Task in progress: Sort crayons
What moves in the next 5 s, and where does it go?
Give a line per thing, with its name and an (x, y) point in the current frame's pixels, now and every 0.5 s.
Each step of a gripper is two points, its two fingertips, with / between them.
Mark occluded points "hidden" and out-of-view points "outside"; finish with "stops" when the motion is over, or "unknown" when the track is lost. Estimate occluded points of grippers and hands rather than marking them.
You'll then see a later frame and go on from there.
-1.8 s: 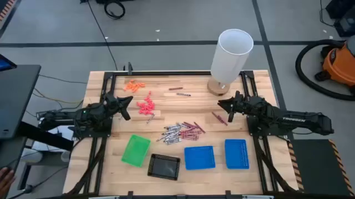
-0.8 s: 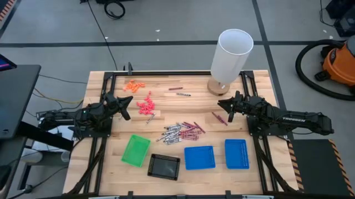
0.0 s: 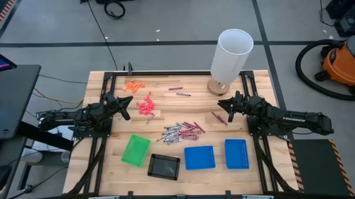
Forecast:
robot's left gripper: (133, 97)/(133, 97) (133, 97)/(133, 97) (132, 94)/(132, 94) (130, 92)/(130, 92) (126, 89)/(126, 89) (129, 87)/(129, 87) (140, 90)/(140, 90) (144, 93)/(146, 94) (146, 98)/(148, 100) (139, 102)/(143, 105) (138, 99)/(142, 101)
robot's right gripper: (218, 103)/(218, 101) (218, 103)/(218, 101) (218, 102)/(218, 101) (225, 85)/(226, 85) (216, 85)/(216, 85) (200, 80)/(201, 80) (190, 81)/(191, 79) (186, 93)/(187, 91) (187, 104)/(189, 99) (180, 97)/(182, 93) (185, 97)/(186, 92)

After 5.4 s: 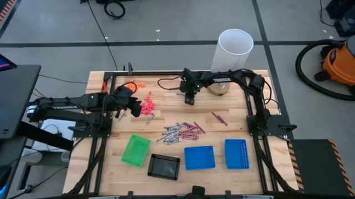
gray crayon: (184, 95) (181, 95) (179, 96) hidden hidden hidden (195, 161) stops
robot's left gripper: (138, 99)/(141, 101) (138, 100)/(142, 102) (139, 102)/(142, 105) (139, 109)/(141, 112) (138, 108)/(141, 111) (138, 108)/(141, 111) (138, 108)/(141, 112) (138, 109)/(141, 112) (139, 108)/(142, 111) (138, 106)/(141, 109) (138, 105)/(141, 109)
robot's right gripper: (185, 98)/(186, 95) (186, 97)/(186, 97) (181, 97)/(182, 97) (178, 107)/(179, 107) (186, 129)/(186, 129) (196, 148)/(196, 148) (199, 159)/(199, 156) (195, 153)/(196, 148) (186, 132)/(186, 128) (193, 120)/(194, 116) (203, 119)/(204, 116)

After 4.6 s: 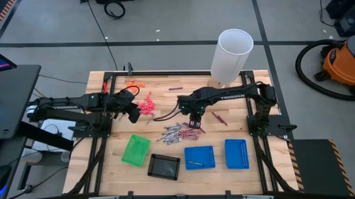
purple crayon: (217, 117) (217, 117) (217, 117) (217, 117) (217, 117) (217, 117) (217, 119) (215, 120) (211, 121) (204, 130) (209, 141)
purple crayon: (222, 121) (222, 121) (222, 121) (222, 121) (222, 121) (222, 121) (227, 114) (231, 109) hidden hidden hidden
robot's left gripper: (138, 106)/(141, 109) (138, 105)/(141, 109) (138, 105)/(141, 109) (138, 105)/(141, 109) (138, 105)/(141, 109) (138, 105)/(141, 109) (138, 105)/(141, 109) (138, 105)/(141, 109) (138, 105)/(141, 109) (150, 114)/(150, 118) (154, 122)/(154, 127)
robot's right gripper: (194, 119)/(195, 116) (205, 119)/(207, 115) (213, 114)/(216, 110) (215, 115)/(218, 112) (212, 116)/(215, 113) (212, 115)/(214, 113) (212, 116)/(212, 115) (209, 115)/(209, 115) (208, 116)/(208, 116) (195, 122)/(195, 122) (196, 139)/(197, 139)

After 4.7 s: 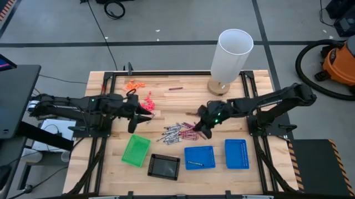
purple crayon: (201, 135) (215, 145) (229, 155) (232, 159) stops
robot's left gripper: (152, 114)/(152, 119) (155, 127)/(156, 131) (156, 127)/(156, 132) (155, 127)/(156, 131) (155, 124)/(155, 129) (155, 112)/(156, 116) (154, 106)/(156, 110) stops
robot's right gripper: (193, 131)/(193, 130) (210, 140)/(210, 139) (235, 149)/(236, 148) (230, 144)/(234, 142) (230, 129)/(233, 126) (229, 115)/(233, 112) (226, 105)/(231, 103) (228, 101)/(233, 99) (229, 100)/(234, 99) (228, 104)/(233, 103) (221, 108)/(225, 107)

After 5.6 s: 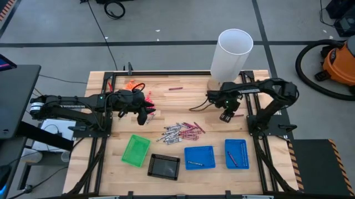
purple crayon: (237, 116) (237, 116) (237, 117) (235, 127) (232, 136) (232, 147) (236, 154) (239, 153) stops
robot's right gripper: (233, 116)/(235, 112) (235, 118)/(236, 114) (234, 116)/(234, 116) (226, 115)/(226, 114) (226, 131)/(226, 131) (232, 150)/(233, 149) (219, 145)/(222, 142) (203, 131)/(205, 128) (203, 131)/(205, 127) (205, 129)/(206, 128) (204, 128)/(205, 127)

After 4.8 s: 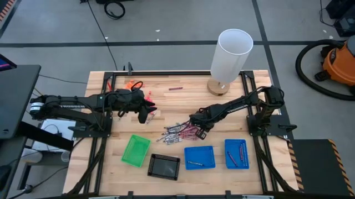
robot's left gripper: (155, 105)/(157, 108) (155, 105)/(157, 108) (155, 97)/(157, 102) (157, 80)/(159, 85) (157, 80)/(159, 84) (158, 76)/(161, 81) (159, 78)/(162, 82) (160, 79)/(162, 83) (162, 89)/(164, 93) (160, 97)/(162, 100) (162, 103)/(164, 106)
robot's right gripper: (205, 128)/(206, 128) (205, 125)/(205, 125) (218, 133)/(218, 132) (232, 157)/(232, 157) (237, 161)/(238, 161) (235, 168)/(236, 168) (239, 160)/(240, 160) (233, 153)/(236, 152) (217, 136)/(220, 135) (201, 117)/(203, 115) (193, 119)/(195, 118)

